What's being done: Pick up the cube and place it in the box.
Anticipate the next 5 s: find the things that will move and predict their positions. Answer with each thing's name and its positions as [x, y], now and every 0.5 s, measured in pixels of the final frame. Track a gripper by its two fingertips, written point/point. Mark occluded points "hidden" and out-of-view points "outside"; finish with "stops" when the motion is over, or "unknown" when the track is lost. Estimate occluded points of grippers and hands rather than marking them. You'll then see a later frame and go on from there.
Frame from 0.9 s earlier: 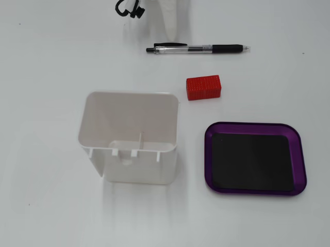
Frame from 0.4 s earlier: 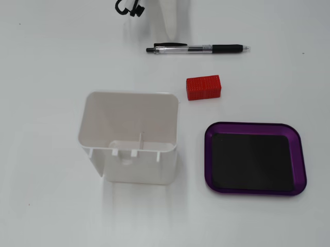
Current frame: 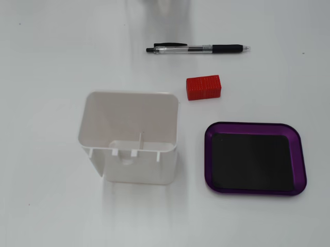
red block: [204, 87] [204, 87] [204, 87] [199, 80] [216, 76] [275, 96] [289, 121] [282, 150] [282, 162] stops
white robot gripper: outside [194, 92]/[192, 73] [218, 98]/[214, 76] [208, 92]/[207, 76] [228, 89]/[223, 73] [291, 107]/[278, 91] [306, 132]/[291, 114] [290, 144]/[278, 129] [290, 116]/[274, 103] [295, 88]/[275, 74] outside

